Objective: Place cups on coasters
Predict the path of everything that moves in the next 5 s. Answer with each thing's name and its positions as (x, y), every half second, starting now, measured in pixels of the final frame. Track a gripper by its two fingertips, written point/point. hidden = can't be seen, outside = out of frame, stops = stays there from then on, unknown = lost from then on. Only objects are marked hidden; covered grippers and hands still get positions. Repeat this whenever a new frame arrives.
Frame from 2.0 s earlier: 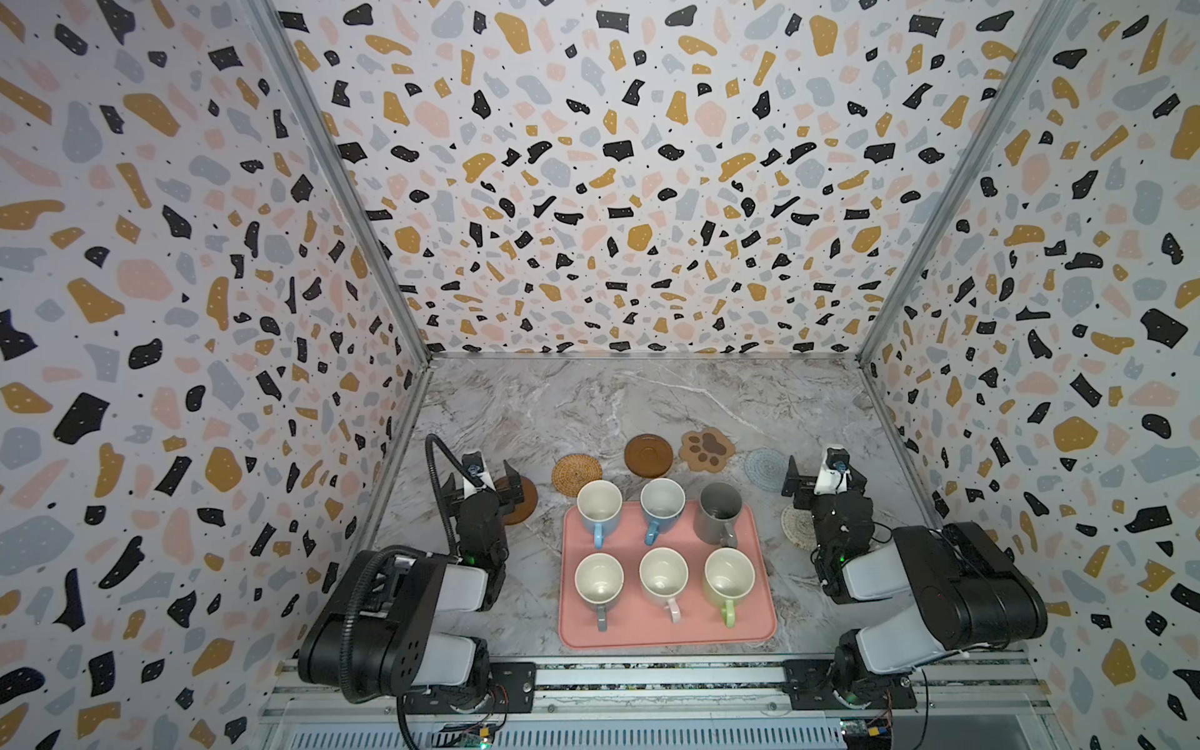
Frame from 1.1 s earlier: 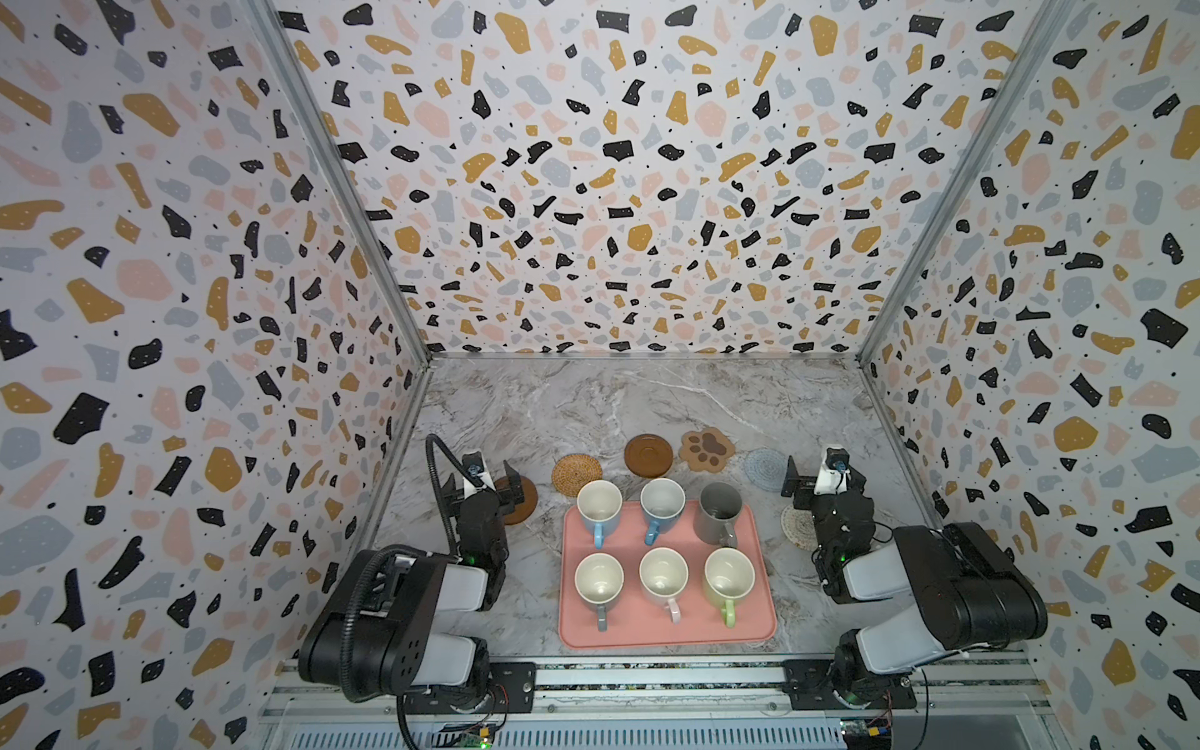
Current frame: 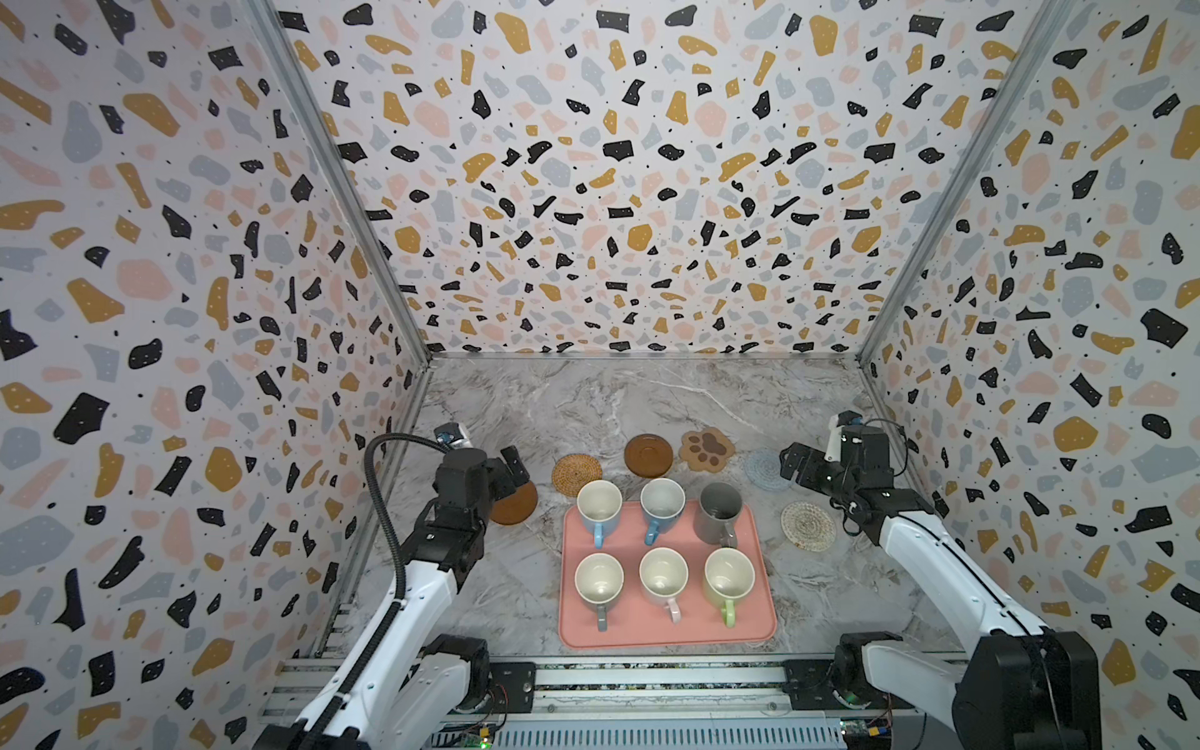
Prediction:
round brown wooden coaster: (514, 501) hidden hidden hidden (521, 481) (534, 449) (545, 431) (545, 430) (544, 430) (550, 427) (567, 422)
left gripper: (510, 448)/(527, 476) (534, 478)/(549, 504) (545, 474)/(556, 498) (552, 468)/(561, 487) (560, 447)/(569, 465) (578, 412)/(587, 432) (584, 394)/(592, 417) (563, 396)/(570, 420) (541, 398)/(549, 422) (536, 399)/(543, 422) (554, 398)/(560, 419)

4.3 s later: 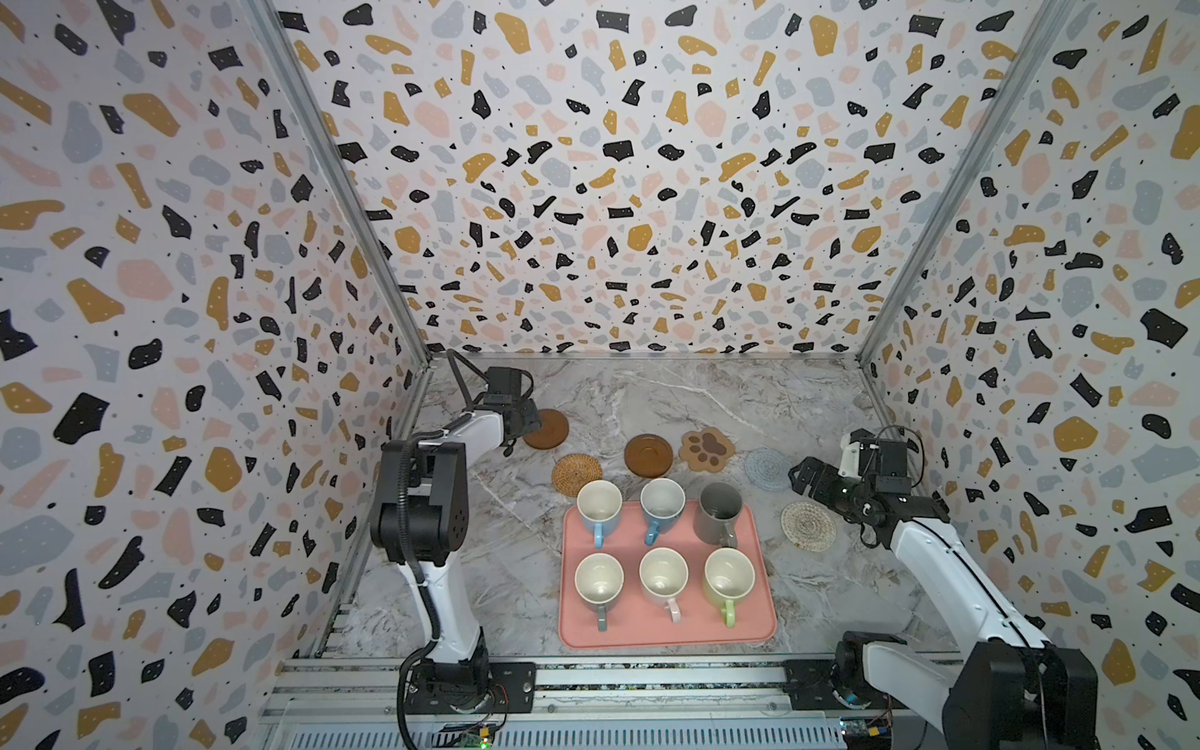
round brown wooden coaster: (544, 429) (560, 424) (576, 419) (593, 414) (600, 410) (602, 409) hidden hidden hidden (596, 407) (596, 407)
left gripper: (529, 399)/(536, 424) (547, 398)/(553, 421) (565, 397)/(570, 418) (583, 396)/(587, 414) (591, 391)/(595, 410) (594, 379)/(599, 398) (641, 387)/(646, 412) (654, 390)/(660, 416) (652, 390)/(656, 416) (643, 388)/(639, 416) (651, 415)/(644, 440)

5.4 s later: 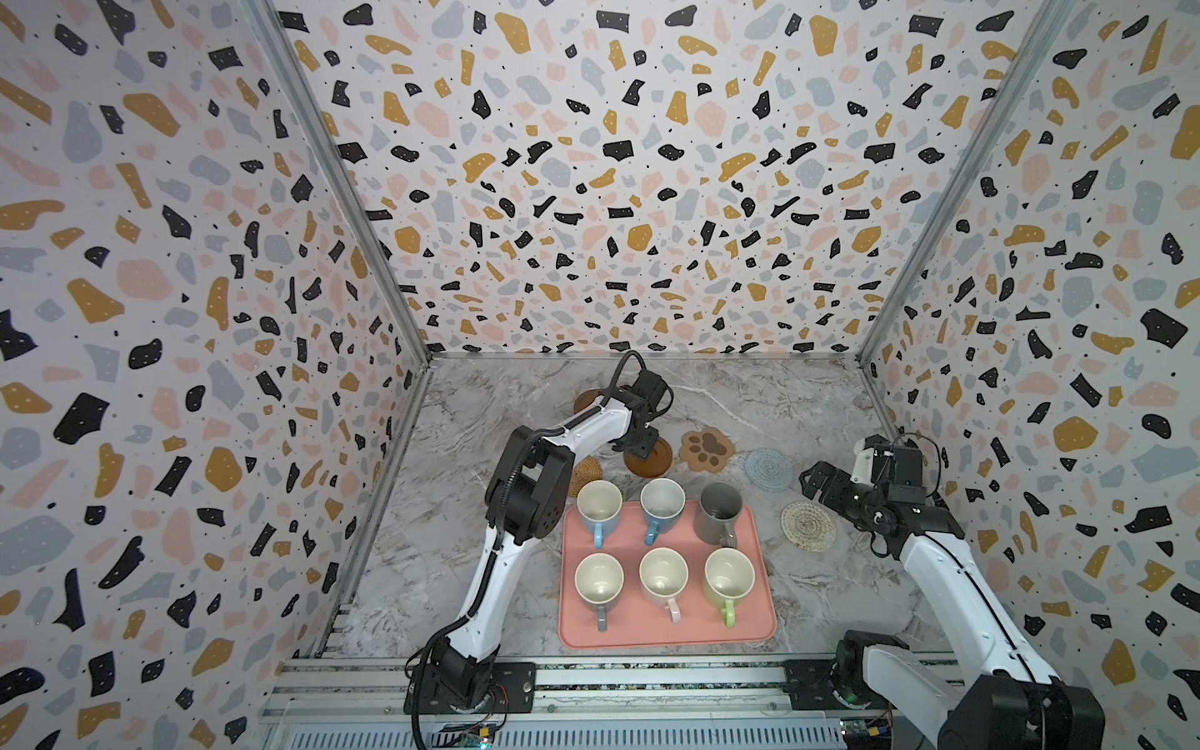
round brown wooden coaster: (649, 456) (651, 440) (652, 429) (652, 427) (653, 427) (655, 423) (658, 418) (660, 412) stops
left gripper: (658, 437)/(647, 459) (662, 423)/(651, 444) (663, 413)/(654, 434) (661, 412)/(653, 435) (667, 435)/(658, 459) (673, 432)/(665, 457) (666, 416)/(661, 441) (652, 392)/(651, 417) (618, 379)/(621, 407) (592, 404)/(596, 432) (588, 406)/(592, 434)
right gripper: (801, 489)/(812, 463) (801, 490)/(812, 463) (801, 492)/(812, 465) (800, 493)/(812, 467) (799, 495)/(810, 469) (799, 498)/(810, 472) (789, 481)/(800, 456) (771, 452)/(783, 427) (727, 423)/(741, 399) (683, 415)/(696, 395) (675, 406)/(689, 389)

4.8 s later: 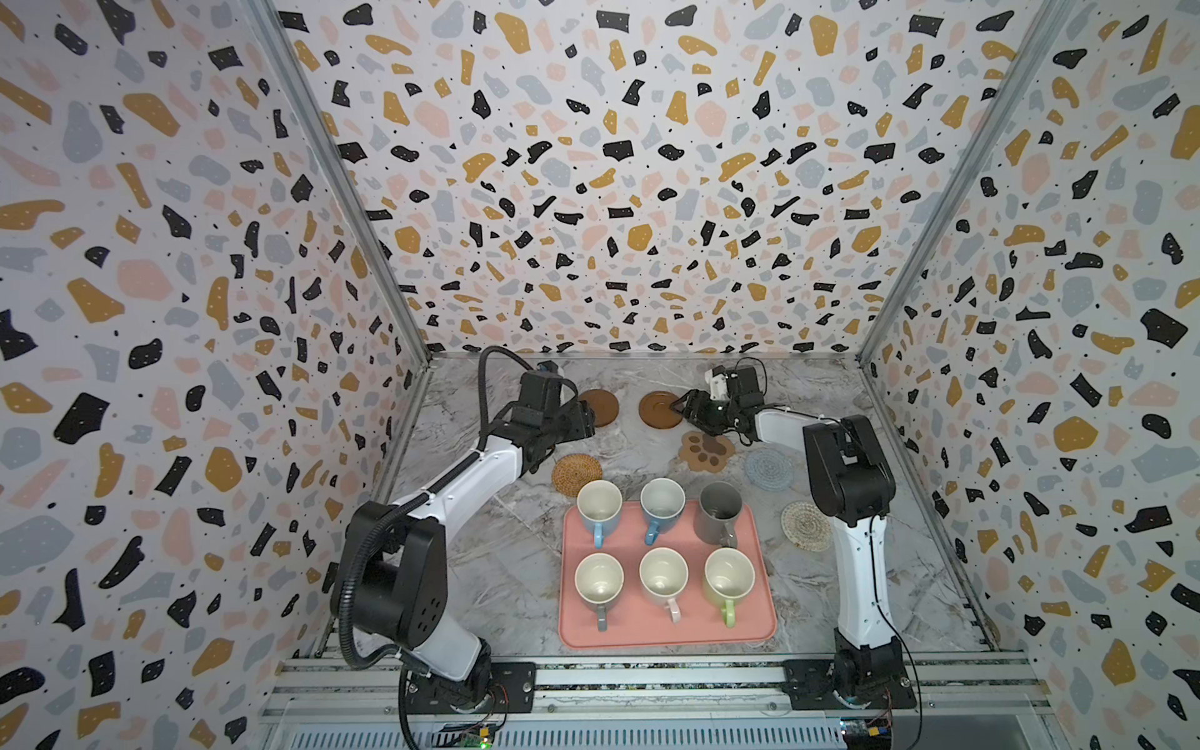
left gripper: (589, 405)/(593, 433) (587, 407)/(591, 436) (586, 409)/(590, 438) (585, 411)/(589, 441) (584, 415)/(588, 445) (584, 420)/(587, 449) (583, 424)/(587, 452) stops
right gripper: (675, 409)/(688, 392) (676, 403)/(689, 385) (676, 397)/(691, 378) (677, 392)/(692, 371) (681, 416)/(688, 393) (685, 440)/(684, 415) (690, 457)/(683, 431) (702, 446)/(696, 420) (714, 435)/(709, 409) (727, 438)/(729, 413) (740, 440)/(750, 417)

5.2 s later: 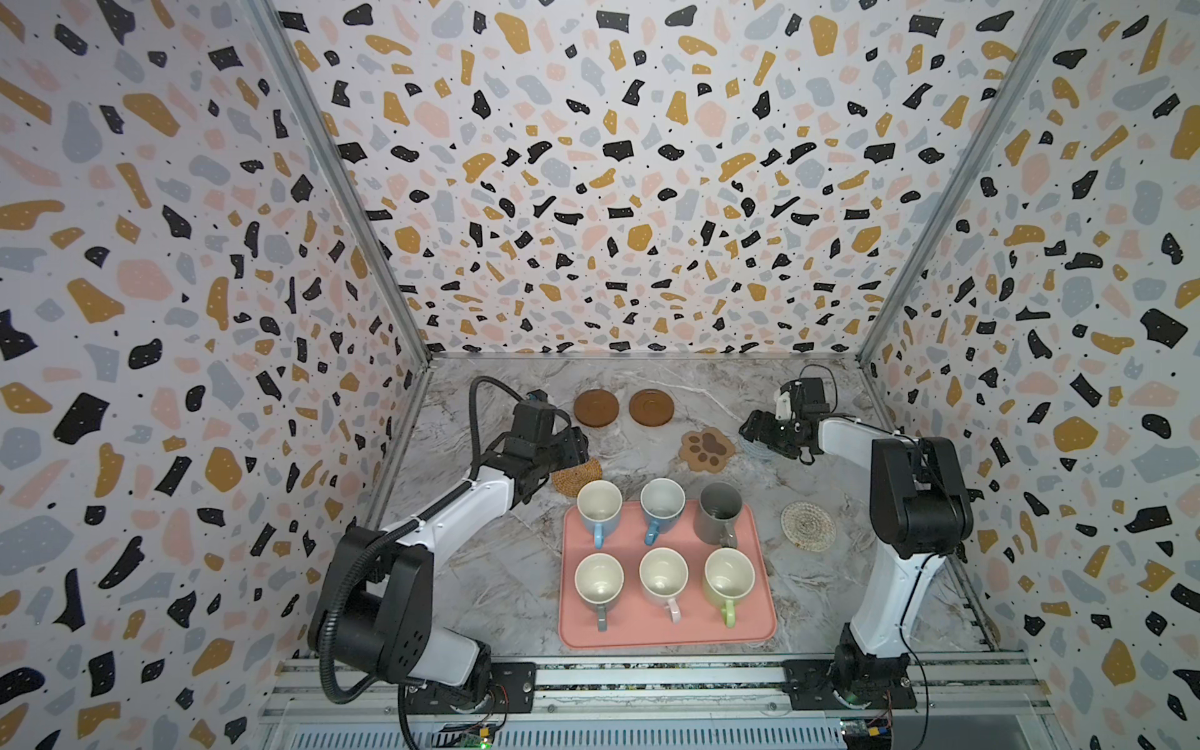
blue-grey round coaster: (765, 437) (750, 412) (727, 407) (723, 407) (719, 407) stops
right gripper: (741, 435)/(752, 412) (727, 407)/(741, 388) (705, 401)/(718, 382) (702, 403)/(716, 384) (700, 404)/(713, 385) (698, 405)/(711, 386) (698, 396)/(713, 375) (698, 411)/(711, 390) (695, 410)/(710, 389) (695, 404)/(710, 383) (698, 392)/(713, 371)

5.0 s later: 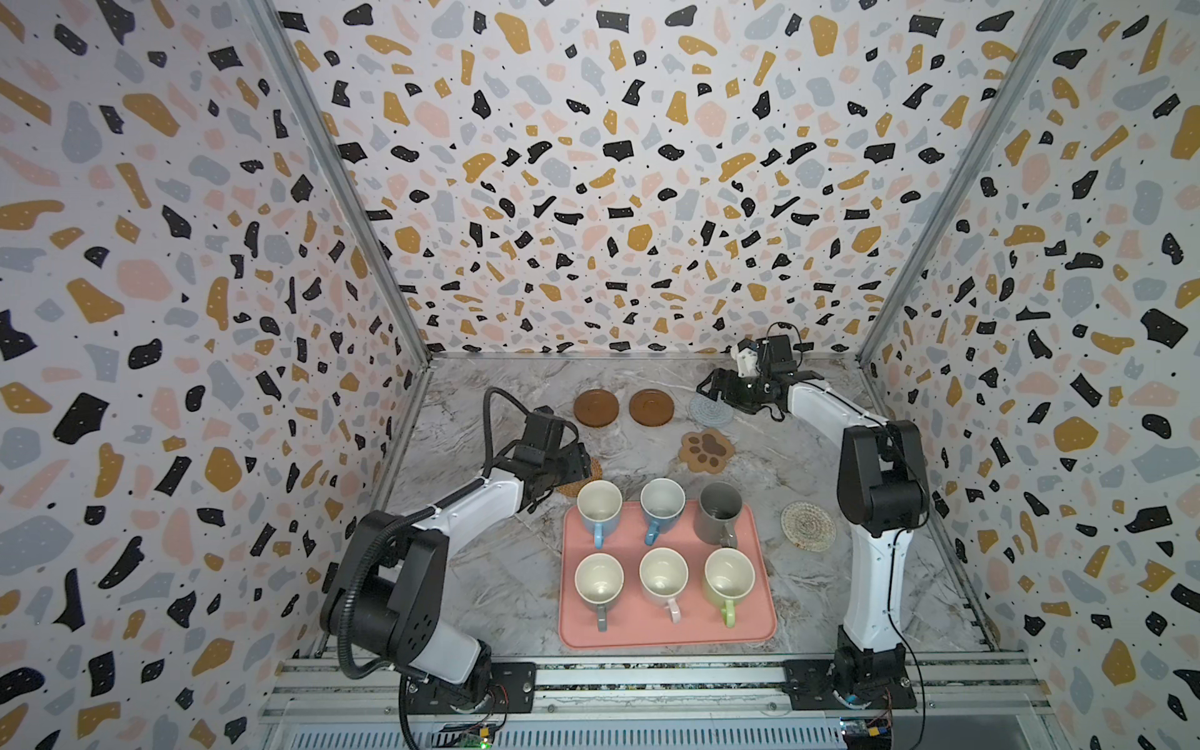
left gripper: (585, 448)/(589, 474) (594, 456)/(598, 480) (598, 446)/(602, 471) (600, 442)/(604, 466) (603, 438)/(607, 462) (608, 433)/(612, 457) (608, 431)/(614, 455) (590, 430)/(597, 455) (571, 430)/(581, 454) (557, 429)/(568, 454) (558, 428)/(570, 452)
right gripper: (698, 392)/(713, 371) (718, 397)/(735, 377) (722, 401)/(739, 381) (722, 401)/(739, 381) (722, 401)/(739, 381) (722, 401)/(739, 381) (720, 404)/(736, 383) (708, 417)/(724, 396) (697, 430)/(711, 408) (687, 440)/(700, 417) (691, 427)/(702, 406)

